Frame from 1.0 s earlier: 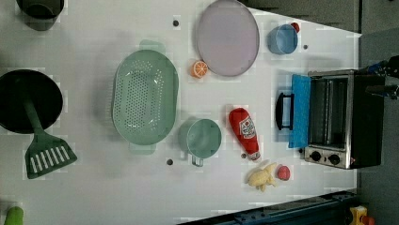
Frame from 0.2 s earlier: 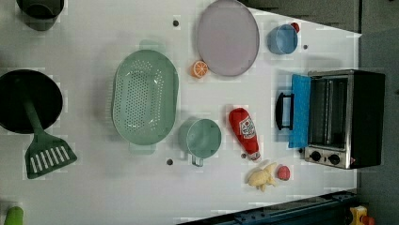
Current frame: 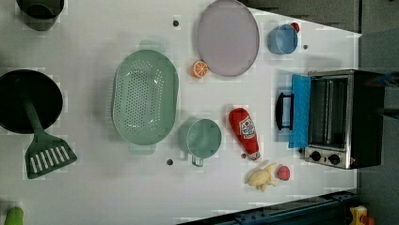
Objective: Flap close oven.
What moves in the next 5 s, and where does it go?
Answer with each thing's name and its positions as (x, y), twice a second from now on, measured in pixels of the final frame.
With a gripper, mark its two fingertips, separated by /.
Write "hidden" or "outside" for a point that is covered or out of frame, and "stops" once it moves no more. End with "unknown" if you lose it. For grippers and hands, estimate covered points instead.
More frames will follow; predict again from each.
blue oven door with black handle: (298, 111) (298, 111) (298, 111) (298, 111) (299, 111) (299, 111) (301, 111) (317, 112) (328, 112) (329, 112) (331, 112)
robot gripper: (367, 80)/(376, 111) (303, 85)/(310, 108) (282, 86)/(289, 108) (284, 89)/(288, 109) (285, 89)/(289, 109) (286, 89)/(290, 108) (289, 89)/(292, 108) (310, 83)/(318, 98) (329, 80)/(340, 94) (323, 82)/(341, 92) (329, 73)/(346, 87)

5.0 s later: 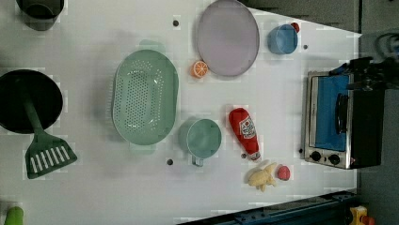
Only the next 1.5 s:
robot gripper: (330, 73)/(346, 87) (377, 66)/(391, 93) (381, 77)/(397, 105) (379, 83)/(395, 109)

